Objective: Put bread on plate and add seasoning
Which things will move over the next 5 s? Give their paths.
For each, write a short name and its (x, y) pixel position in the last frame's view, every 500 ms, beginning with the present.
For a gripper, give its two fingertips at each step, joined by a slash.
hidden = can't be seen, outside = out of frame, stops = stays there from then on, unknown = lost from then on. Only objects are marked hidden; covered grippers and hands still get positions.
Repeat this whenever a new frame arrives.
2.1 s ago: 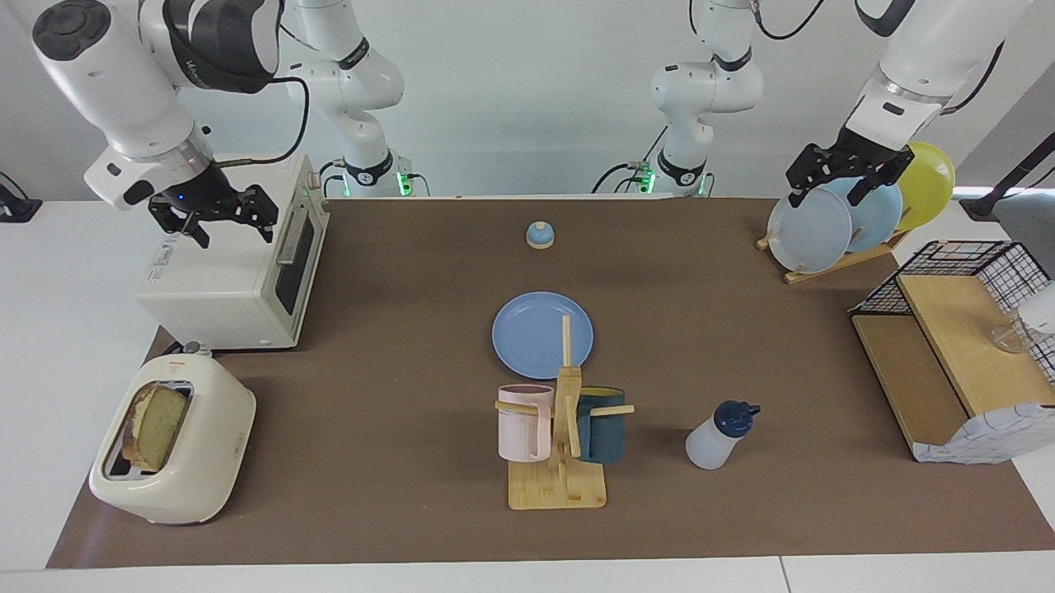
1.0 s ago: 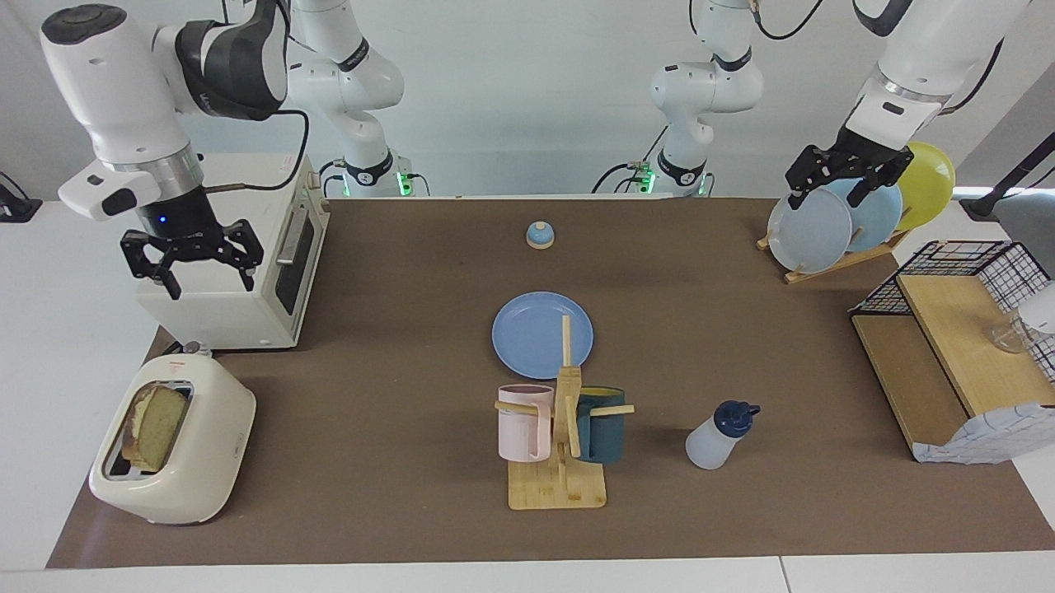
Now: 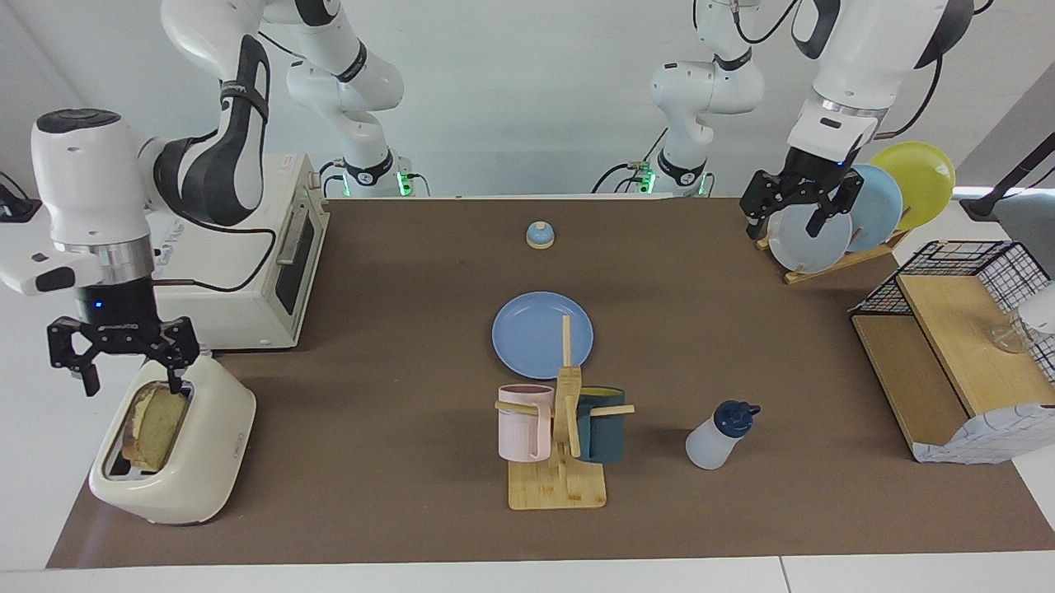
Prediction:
slice of bread: (155, 428) (155, 428) (155, 428) (158, 421) (246, 379) (384, 322) (483, 320) (551, 326) (547, 331) (543, 329) (535, 331)
robot's left gripper: (746, 242)/(801, 240) (715, 263)/(769, 264) (695, 296)/(747, 299) (681, 327)/(729, 331) (674, 350)/(721, 355) (671, 376)/(718, 380) (679, 400)/(726, 400) (689, 422)/(737, 420) (695, 440)/(745, 437) stops
robot's right gripper: (99, 394)/(174, 393) (108, 396)/(174, 395) (127, 404)/(166, 403) (146, 399)/(155, 398) (215, 328)/(220, 327) (369, 292)/(374, 291) (501, 304)/(505, 303) (550, 304)/(554, 303) (540, 311)/(544, 310) (535, 306)/(539, 305) (519, 308)/(546, 302)

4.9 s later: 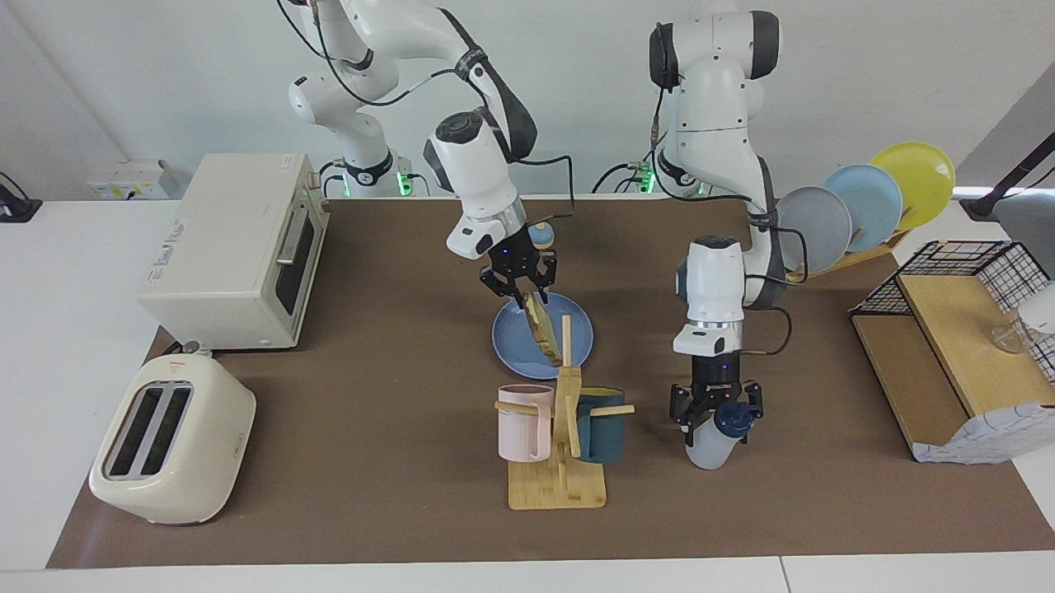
slice of bread: (541, 328) (520, 340) stops
seasoning bottle with blue cap: (719, 435) (726, 438) (744, 439) (751, 406) (737, 339) (703, 276) (654, 232) (646, 226) stops
robot's left gripper: (694, 445)/(743, 441) (714, 452)/(743, 450) (729, 456)/(755, 454) (737, 420)/(766, 421) (724, 336)/(750, 347) (688, 260)/(707, 277) (646, 232)/(656, 251) (644, 222)/(651, 242) stops
robot's right gripper: (525, 307)/(545, 303) (498, 308)/(545, 298) (493, 309)/(540, 299) (492, 283)/(541, 271) (469, 212)/(521, 198) (503, 197)/(551, 193) (529, 193)/(574, 193) (582, 190)/(614, 189) (600, 186)/(623, 185) stops

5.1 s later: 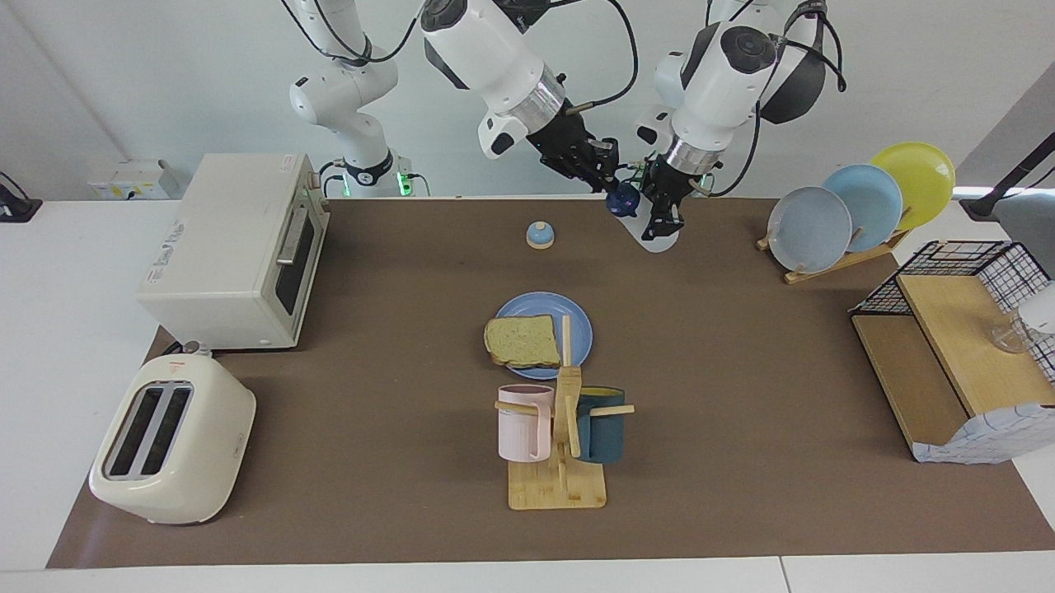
seasoning bottle with blue cap: (644, 219) (645, 219) (646, 219) (646, 219) (646, 219) (648, 220) (657, 224) (656, 233) (617, 248) (595, 263) (594, 269)
robot's left gripper: (642, 219)/(649, 238) (643, 219)/(649, 238) (644, 219)/(650, 238) (643, 218)/(649, 237) (642, 217)/(648, 236) (643, 218)/(649, 237) (658, 223)/(667, 241) (657, 235)/(667, 252) (619, 249)/(628, 265) (607, 262)/(612, 277) (620, 258)/(625, 273)
robot's right gripper: (603, 189)/(616, 188) (607, 189)/(613, 189) (607, 192)/(613, 192) (601, 197)/(607, 198) (588, 210)/(592, 211) (574, 210)/(591, 213) (469, 222)/(517, 221) (313, 259)/(370, 252) (264, 260)/(323, 254) (254, 255)/(312, 250) (248, 247)/(306, 244)

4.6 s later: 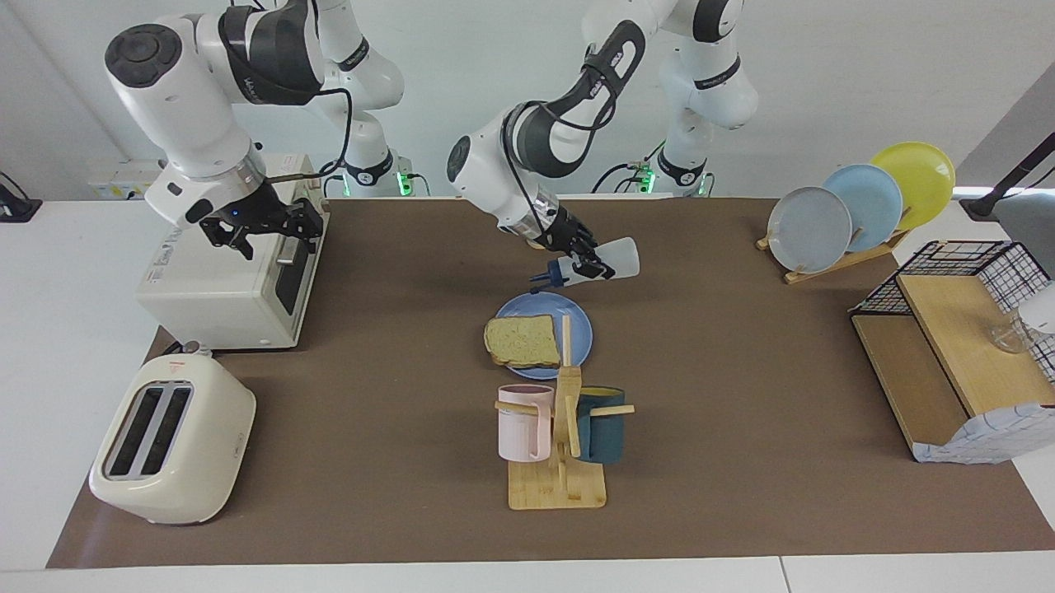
seasoning bottle with blue cap: (593, 264) (594, 271) (592, 276) (588, 285) (604, 304) (600, 303) (615, 313) (597, 303) (606, 285) (635, 272) (671, 283)
robot's left gripper: (610, 263)/(615, 278) (615, 264)/(619, 279) (605, 272)/(608, 286) (602, 283)/(599, 296) (628, 305)/(625, 319) (596, 291)/(590, 303) (640, 316)/(637, 330) (608, 300)/(601, 313) (622, 280)/(621, 293) (658, 271)/(668, 284) (684, 285)/(707, 295)

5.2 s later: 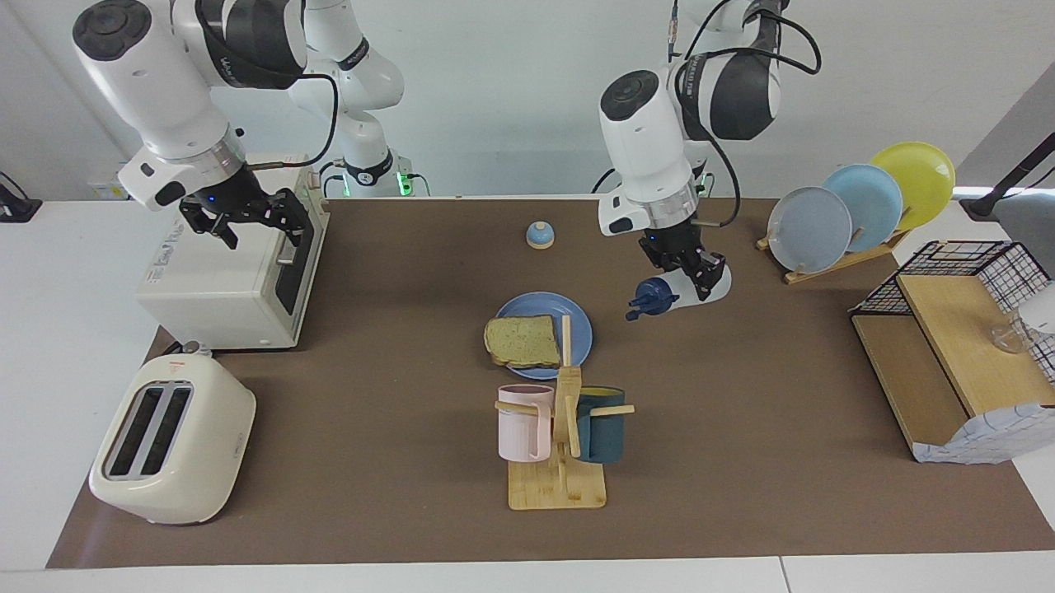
seasoning bottle with blue cap: (684, 288) (697, 348) (719, 366) (720, 393) (715, 425) stops
robot's left gripper: (682, 306)/(707, 314) (685, 356)/(713, 359) (707, 376)/(734, 379) (707, 403)/(733, 407) (701, 438)/(727, 441) (699, 439)/(725, 442) (697, 435)/(734, 439) (689, 426)/(740, 432) (693, 400)/(743, 406) (648, 357)/(695, 365) (621, 314)/(670, 318)

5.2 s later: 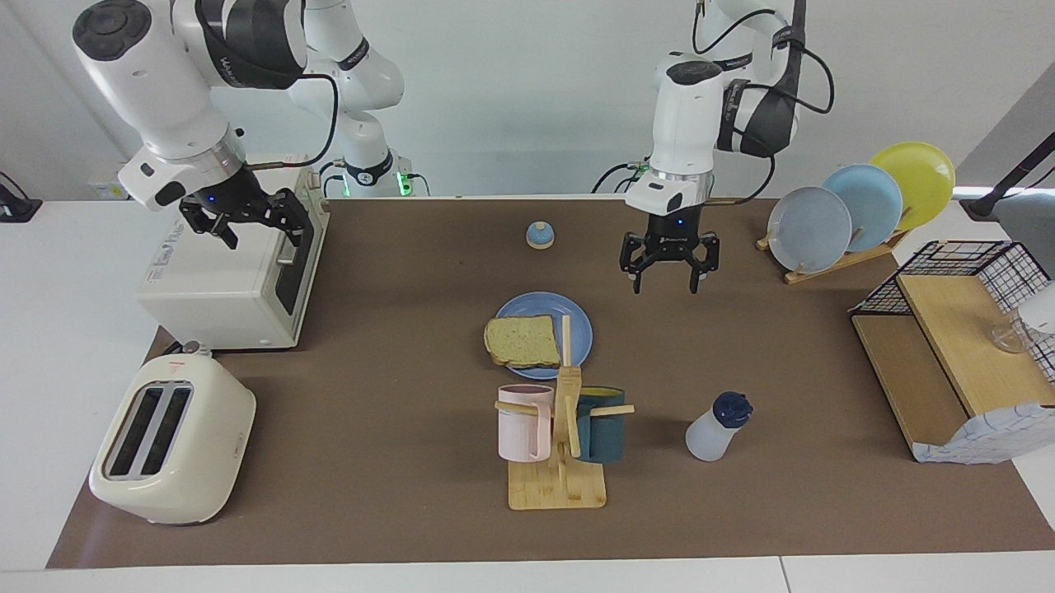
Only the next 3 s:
robot's left gripper: (641, 292)/(693, 291) (701, 231)/(757, 231) (797, 208)/(856, 213) (820, 201)/(878, 205) (801, 201)/(860, 203) (824, 213)/(882, 213) (812, 222)/(869, 223)

